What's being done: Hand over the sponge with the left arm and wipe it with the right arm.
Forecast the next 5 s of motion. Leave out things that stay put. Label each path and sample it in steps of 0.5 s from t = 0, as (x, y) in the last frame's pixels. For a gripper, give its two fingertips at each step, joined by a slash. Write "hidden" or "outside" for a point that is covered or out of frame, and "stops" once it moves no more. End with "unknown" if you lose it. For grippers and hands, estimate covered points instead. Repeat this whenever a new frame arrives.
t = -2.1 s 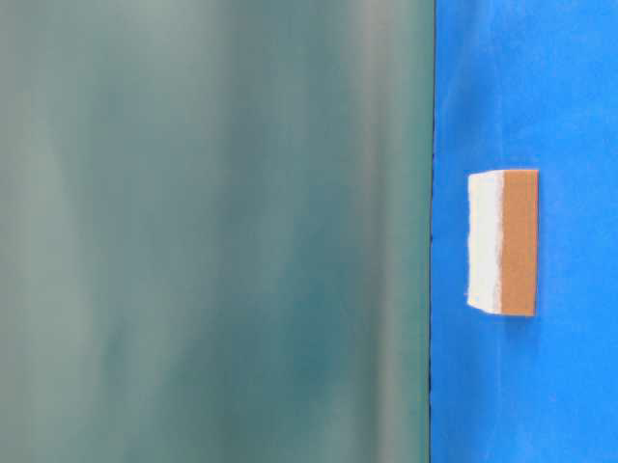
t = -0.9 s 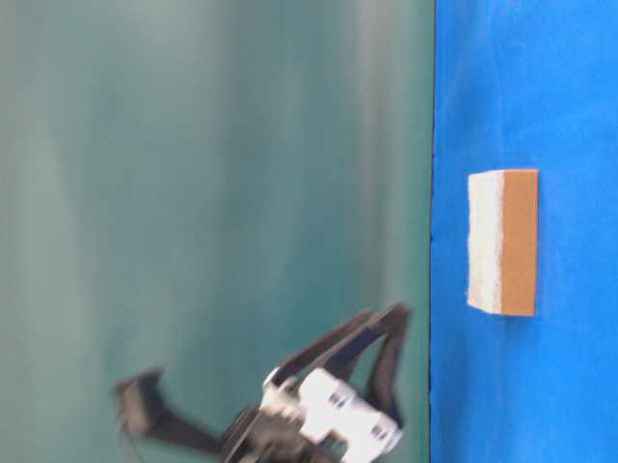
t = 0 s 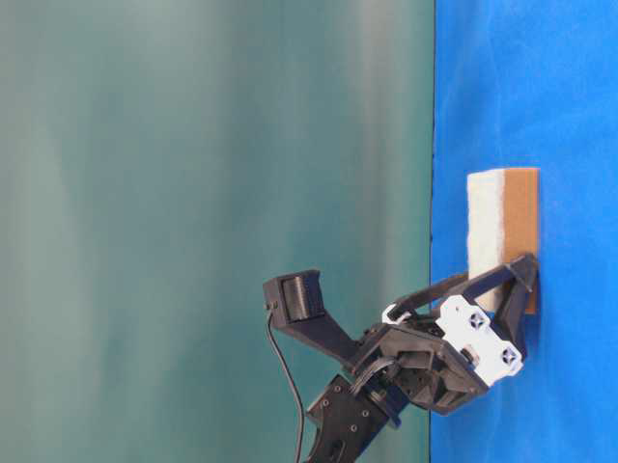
brown and white sponge: (502, 240) (494, 253) (396, 248) (370, 247) (376, 247) (376, 247) (376, 246) (386, 251) (392, 255) (408, 243) (437, 220)
left gripper: (534, 258)/(494, 264) (517, 275)/(496, 276) (422, 275)/(408, 274) (399, 279)/(402, 280) (404, 280)/(411, 287) (405, 280)/(411, 287) (404, 280)/(410, 287) (408, 282)/(414, 287) (409, 284)/(406, 280) (382, 302)/(371, 294) (336, 336)/(323, 326)
right gripper: outside outside (239, 2)/(233, 4) (270, 8)/(260, 13) (258, 31)/(247, 37) (272, 89)/(259, 99) (322, 161)/(307, 174) (382, 196)/(356, 204) (403, 209)/(382, 213) (411, 197)/(400, 200) (437, 172)/(427, 176)

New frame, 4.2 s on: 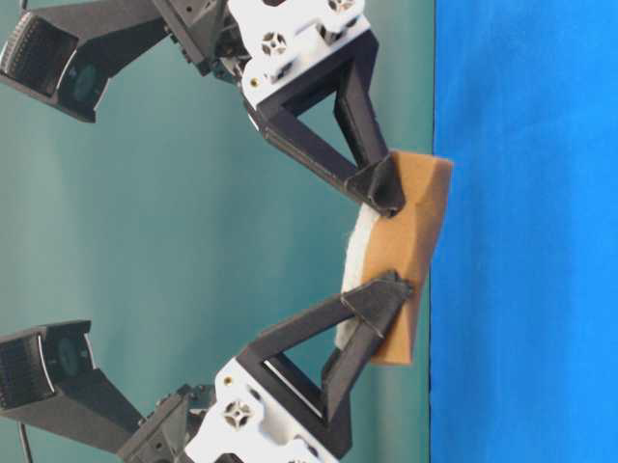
brown and white sponge: (392, 257) (421, 233) (449, 210) (507, 194) (596, 205) (564, 205) (556, 210) (596, 220) (604, 222) (556, 211) (556, 212)
left gripper: (408, 284)/(398, 276) (362, 317)/(350, 308) (316, 350)/(302, 340) (278, 377)/(263, 367) stops
right gripper: (397, 210)/(385, 214) (423, 186)/(412, 189) (448, 162)/(438, 165) (505, 146)/(495, 149) (602, 162)/(591, 165) (567, 169)/(557, 172) (561, 172)/(551, 176) (616, 173)/(608, 176) (616, 171)/(612, 173) (563, 171)/(556, 174) (563, 172)/(556, 175)

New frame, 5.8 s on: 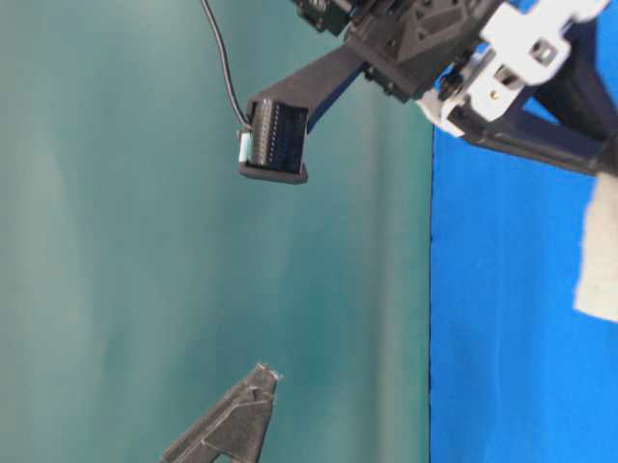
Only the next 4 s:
brown and white sponge: (612, 227) (589, 222) (566, 218) stops
left gripper: (279, 377)/(263, 367) (279, 377)/(263, 367) (279, 377)/(263, 367) (279, 377)/(263, 367) (279, 377)/(263, 367) (275, 379)/(258, 369) (259, 388)/(241, 377) outside outside
right gripper: (616, 174)/(613, 177) (592, 177)/(585, 180) (567, 179)/(558, 183) (512, 177)/(495, 181) (456, 175)/(432, 178) (397, 171)/(369, 173) (296, 106)/(280, 112) (209, 15)/(200, 23) outside

